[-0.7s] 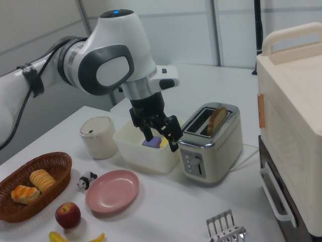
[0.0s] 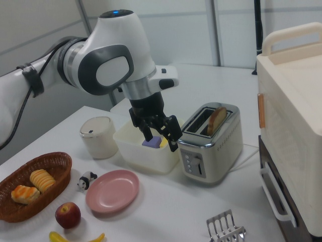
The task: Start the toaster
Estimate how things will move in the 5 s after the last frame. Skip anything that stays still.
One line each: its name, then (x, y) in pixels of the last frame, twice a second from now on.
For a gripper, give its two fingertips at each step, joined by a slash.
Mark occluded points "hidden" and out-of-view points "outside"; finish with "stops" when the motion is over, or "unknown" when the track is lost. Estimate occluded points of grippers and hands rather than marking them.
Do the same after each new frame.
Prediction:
gripper: (175, 149)/(152, 140) (175, 149)/(152, 140) (175, 150)/(152, 140) (175, 150)/(152, 141) (175, 150)/(152, 141) (176, 150)/(153, 141) (176, 150)/(153, 141) (177, 151)/(154, 142) (178, 152)/(155, 142) (179, 153)/(158, 144) (172, 154)/(171, 153)

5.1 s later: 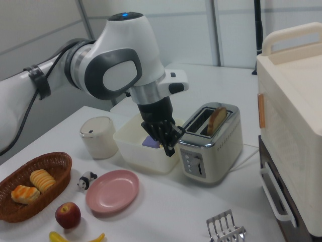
toaster lever: (196, 161) (196, 161) (196, 161) (196, 161) (196, 162) (196, 165) (197, 171) (198, 173) (199, 174) (198, 171) (198, 165)
slice of bread: (217, 123) (217, 123) (217, 123) (217, 123) (217, 123) (217, 126) (217, 131) (217, 132) (216, 133) (217, 131) (217, 126)
gripper: (172, 154)/(172, 154) (175, 158)/(175, 158) (187, 152)/(187, 151) (187, 155)/(187, 155) (193, 158)/(192, 158) (195, 162)/(194, 162) (197, 171)/(197, 170) (198, 174)/(198, 174) (198, 174)/(198, 174) (201, 168)/(200, 168) (193, 154)/(189, 153)

